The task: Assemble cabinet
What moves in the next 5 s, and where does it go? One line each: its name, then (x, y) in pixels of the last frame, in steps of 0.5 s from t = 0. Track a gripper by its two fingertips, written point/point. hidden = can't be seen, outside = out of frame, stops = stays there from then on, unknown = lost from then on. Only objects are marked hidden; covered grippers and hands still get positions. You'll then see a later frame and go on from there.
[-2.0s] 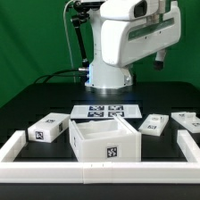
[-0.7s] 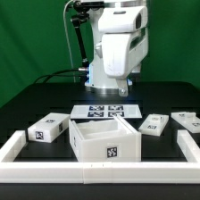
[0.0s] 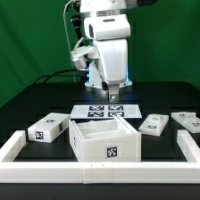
white cabinet body: (105, 140) (105, 140) (105, 140) (105, 140) (104, 139) (102, 139) (100, 140) (122, 142) (145, 145) (156, 147) (156, 147)
gripper: (114, 99)/(110, 89) (106, 104)/(96, 95) (108, 112)/(98, 102) (108, 128)/(99, 114) (107, 132)/(101, 122) (104, 129)/(103, 128) (104, 129)/(103, 128) (128, 131)/(128, 130) (154, 134)/(153, 133) (162, 136)/(162, 135) (162, 138)/(160, 135)

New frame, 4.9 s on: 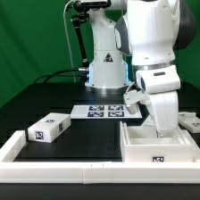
white cabinet door with handle: (190, 122) (190, 122) (190, 122) (190, 122) (190, 122) (190, 122) (190, 122) (190, 122) (190, 122) (185, 119) (177, 114)
gripper: (161, 137)/(161, 136) (163, 143)/(157, 132) (160, 126)/(154, 115) (175, 110)/(167, 102) (184, 113)/(174, 104) (188, 118)/(172, 110) (191, 119)/(176, 110) (197, 122)/(181, 113) (194, 123)/(183, 115) (189, 120)/(187, 119) (186, 119)/(185, 118)

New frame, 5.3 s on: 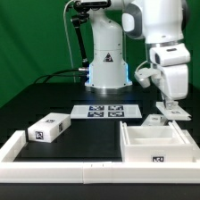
white cabinet door with handle: (173, 111) (150, 111) (157, 114) (157, 114) (157, 115) (157, 116) (157, 116) (158, 116) (160, 117) (162, 119) (162, 119)
gripper: (174, 109)/(173, 108) (146, 108)/(146, 107) (153, 110)/(153, 110) (153, 111)/(152, 110) (153, 112)/(153, 111) (154, 112)/(153, 112) (153, 113)/(153, 112) (155, 112)/(155, 112) (157, 113)/(157, 112) (157, 115)/(157, 114) (158, 117)/(158, 116)

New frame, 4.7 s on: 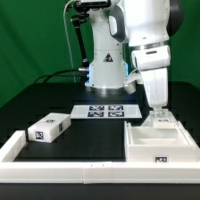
white cabinet door with handle: (162, 119) (162, 120) (163, 121) (167, 128) (168, 131) (171, 135) stops
gripper: (158, 117)/(158, 116) (158, 117)/(158, 117) (158, 118)/(157, 117) (162, 124)/(162, 123) (162, 126)/(162, 125) (165, 132)/(165, 131) (166, 134)/(165, 132) (167, 139)/(162, 127) (161, 127)/(156, 112) (149, 109)/(150, 99) (149, 114)/(152, 104)

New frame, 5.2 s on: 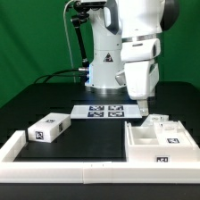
white cabinet door with handle: (154, 125) (154, 125) (154, 125) (154, 125) (153, 123) (148, 116) (141, 112) (139, 114) (137, 116) (137, 116) (138, 116)
gripper: (146, 114)/(151, 105) (146, 115)/(155, 106) (152, 123)/(160, 113) (155, 123)/(158, 120) (156, 123)/(157, 122) (152, 113)/(153, 112) (142, 111)/(143, 110) (140, 113)/(141, 112) (139, 113)/(139, 112) (139, 113)/(139, 112) (141, 113)/(141, 112)

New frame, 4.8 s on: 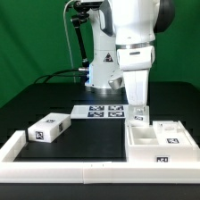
white cabinet door with handle: (138, 116) (139, 116) (144, 113) (142, 115) (139, 117) (137, 117) (136, 117) (136, 117) (138, 117) stops
gripper: (140, 113)/(140, 112) (141, 112)/(141, 111) (146, 111)/(146, 110) (145, 112)/(145, 112) (143, 114)/(143, 114) (140, 115)/(140, 114) (138, 115)/(138, 114) (140, 113)/(140, 112) (141, 114)/(141, 113) (141, 115)/(141, 114) (142, 114)/(142, 113)

